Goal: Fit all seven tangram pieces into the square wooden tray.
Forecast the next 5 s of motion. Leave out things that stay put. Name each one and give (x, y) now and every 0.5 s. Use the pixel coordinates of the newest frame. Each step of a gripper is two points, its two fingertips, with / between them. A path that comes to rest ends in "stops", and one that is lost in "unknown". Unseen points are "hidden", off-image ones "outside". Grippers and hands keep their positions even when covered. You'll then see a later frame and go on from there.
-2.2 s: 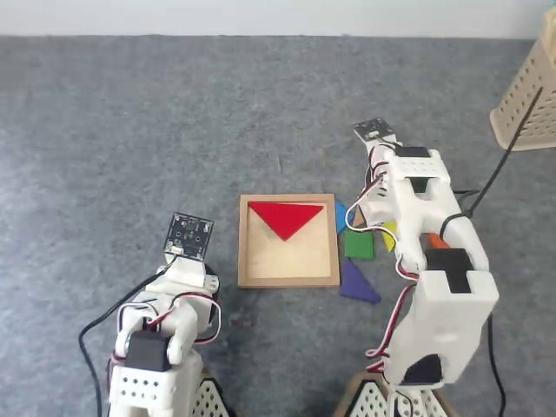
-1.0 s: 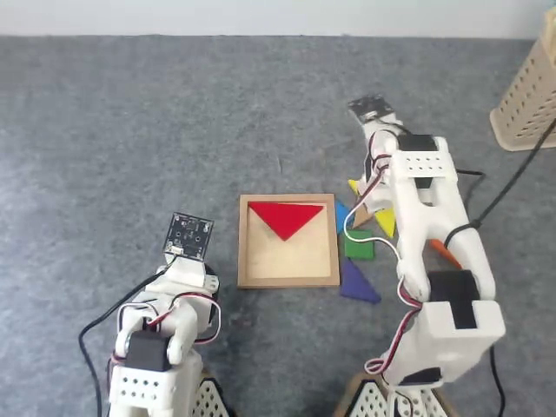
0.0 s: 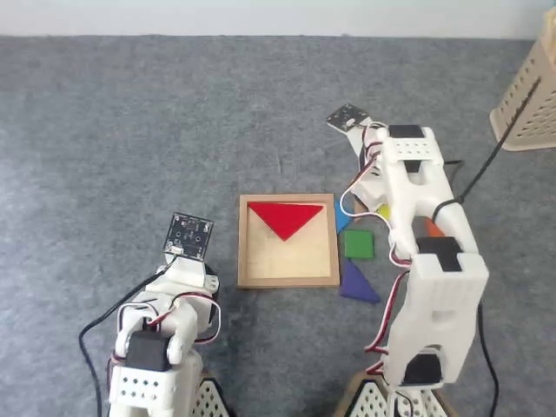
yellow large triangle: (386, 195) (394, 201) (399, 200) (402, 198) (402, 199) (386, 204) (350, 214) (311, 224) (276, 229) (263, 237) (261, 236)
right gripper: (375, 210)/(404, 185) (387, 215)/(409, 191) (392, 219)/(413, 190) (392, 211)/(415, 189) (393, 213)/(415, 189) (375, 215)/(400, 194) (337, 219)/(366, 205) (297, 229)/(327, 216) (263, 235)/(293, 222) (249, 244)/(280, 230) (247, 244)/(277, 229)

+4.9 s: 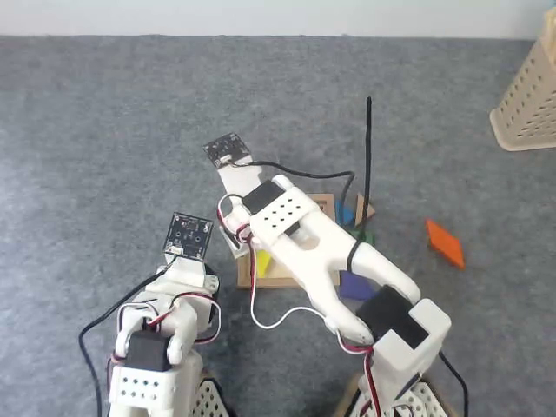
right gripper: (247, 246)/(276, 230) (250, 235)/(281, 222) (251, 241)/(284, 227) (288, 225)/(318, 215) (290, 234)/(311, 225) (289, 239)/(307, 231) (288, 243)/(302, 235) (297, 234)/(312, 227) (307, 225)/(321, 218) (362, 232)/(377, 227) (413, 242)/(429, 237)

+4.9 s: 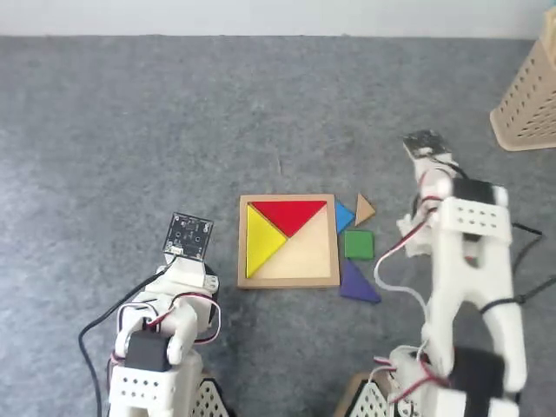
orange parallelogram: (445, 243) (445, 243) (445, 243) (444, 242) (443, 241) (424, 239) (375, 229) (330, 227) (307, 245) (300, 252) (298, 245)
right gripper: (414, 242)/(430, 237) (407, 243)/(425, 235) (399, 244)/(419, 233) (409, 248)/(428, 233) (431, 253)/(446, 234) (416, 247)/(434, 232) (365, 232)/(386, 223) (320, 231)/(341, 222) (298, 251)/(317, 238) (293, 259)/(309, 243) (291, 254)/(307, 237)

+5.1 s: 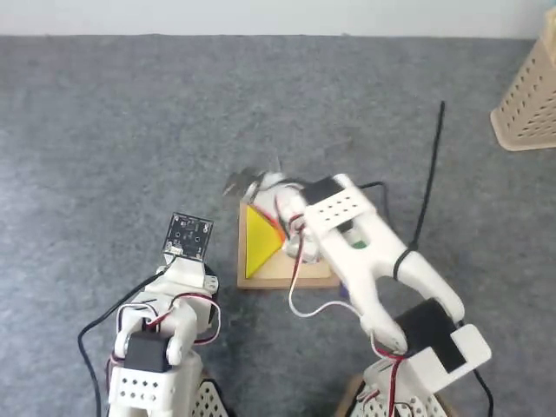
orange parallelogram: (297, 244) (310, 238) (318, 234) (317, 232) stops
right gripper: (291, 253)/(307, 236) (301, 243)/(321, 233) (308, 237)/(330, 230) (308, 235)/(330, 229) (310, 228)/(334, 222) (324, 214)/(346, 209) (313, 232)/(332, 225) (314, 239)/(331, 232) (320, 242)/(335, 236) (341, 233)/(357, 228) (363, 224)/(380, 221)

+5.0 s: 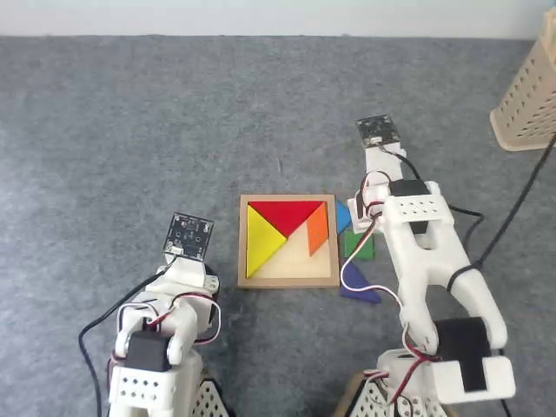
tan small triangle: hidden hidden hidden hidden hidden (364, 212) (364, 214) (369, 223) (376, 234) hidden hidden
green square: (359, 244) (359, 244) (359, 244) (359, 244) (359, 244) (359, 244) (359, 245) (360, 251) (359, 260) stops
right gripper: (363, 224)/(380, 221) (350, 233)/(367, 228) (349, 219)/(369, 214) (353, 216)/(373, 210) (356, 213)/(377, 207) (353, 212)/(376, 206) (345, 216)/(369, 208) (351, 217)/(376, 210) (368, 221)/(390, 215) (369, 234)/(391, 227) (362, 240)/(385, 233)

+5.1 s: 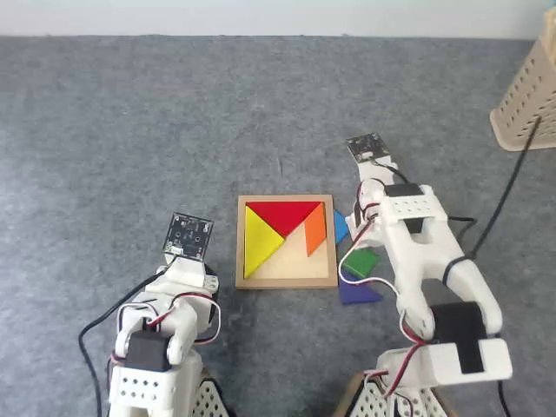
right gripper: (361, 242)/(384, 234) (361, 236)/(385, 228) (362, 230)/(386, 223) (365, 225)/(389, 218) (372, 228)/(395, 222) (366, 238)/(390, 231) (373, 234)/(396, 228) (382, 225)/(405, 221) (380, 226)/(403, 221) (374, 225)/(397, 219) (368, 225)/(391, 218)

